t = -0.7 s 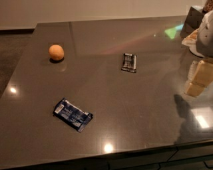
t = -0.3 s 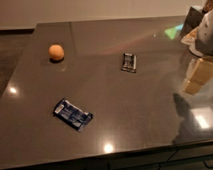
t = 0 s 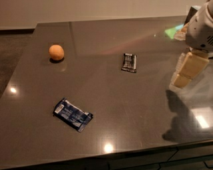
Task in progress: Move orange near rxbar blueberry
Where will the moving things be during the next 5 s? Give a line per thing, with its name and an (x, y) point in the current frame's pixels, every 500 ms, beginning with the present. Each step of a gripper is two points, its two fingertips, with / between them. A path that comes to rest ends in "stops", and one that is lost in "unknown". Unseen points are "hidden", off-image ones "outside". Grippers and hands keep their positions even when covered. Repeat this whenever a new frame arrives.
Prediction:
robot gripper: (173, 89)/(175, 37) (150, 75)/(155, 27) (126, 66)/(133, 21) (104, 62)/(112, 20) (83, 61)/(92, 22) (74, 59)/(84, 23) (67, 58)/(78, 24) (62, 58)/(72, 26) (55, 58)/(66, 28) (50, 59)/(61, 32) (48, 61)/(59, 37)

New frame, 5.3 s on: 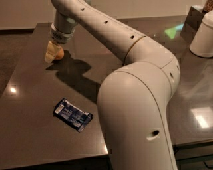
orange: (56, 53) (56, 52) (57, 51) (69, 52) (81, 60) (87, 71) (89, 80) (86, 86) (85, 89) stops
robot gripper: (48, 62)/(59, 39) (50, 58)/(58, 45) (52, 56)/(59, 46) (65, 59)/(70, 46) (78, 68)/(82, 53) (85, 80)/(86, 62) (88, 90)/(86, 69) (87, 96)/(83, 75) (86, 99)/(81, 79) (86, 99)/(82, 79) (87, 98)/(83, 78)

